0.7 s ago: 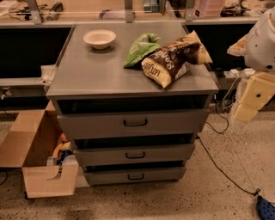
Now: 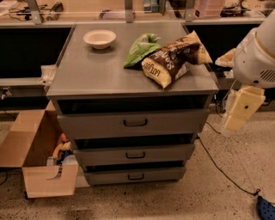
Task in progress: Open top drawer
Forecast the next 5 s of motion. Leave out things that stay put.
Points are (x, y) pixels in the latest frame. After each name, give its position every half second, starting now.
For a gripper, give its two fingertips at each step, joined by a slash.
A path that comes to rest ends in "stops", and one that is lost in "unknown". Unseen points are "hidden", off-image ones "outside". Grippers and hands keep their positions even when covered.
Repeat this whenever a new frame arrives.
grey drawer with black handle: (134, 118) (134, 118) (134, 118) (134, 118) (134, 118) (134, 118) (134, 118) (134, 118) (134, 118) (134, 122) (134, 132)
white gripper with yellow fingers: (216, 63)/(226, 134) (210, 69)/(220, 138) (198, 82)/(212, 147) (184, 99)/(203, 158) (173, 113)/(193, 167) (170, 112)/(192, 163) (168, 109)/(191, 156) (165, 106)/(189, 148) (165, 107)/(183, 141) (168, 114)/(178, 140) (174, 130)/(180, 147)

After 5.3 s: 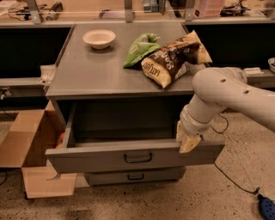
grey drawer with black handle: (135, 138) (135, 135) (135, 135) (135, 135) (135, 135) (135, 135) (135, 138) (135, 144) (137, 158) stops
white gripper with yellow fingers: (178, 140)/(181, 152) (176, 137)/(180, 148) (177, 137)/(180, 148) (172, 122)/(191, 160) (170, 117)/(194, 164) (170, 127)/(195, 174) (174, 137)/(195, 179) (180, 151)/(193, 182) (189, 175)/(193, 189) (189, 177)/(194, 191) (189, 177)/(194, 192)

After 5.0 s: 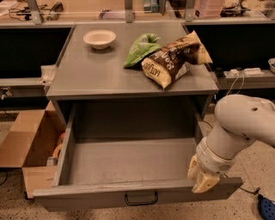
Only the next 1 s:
white gripper with yellow fingers: (189, 177)/(194, 192) (188, 171)/(199, 196) (182, 151)/(214, 206)

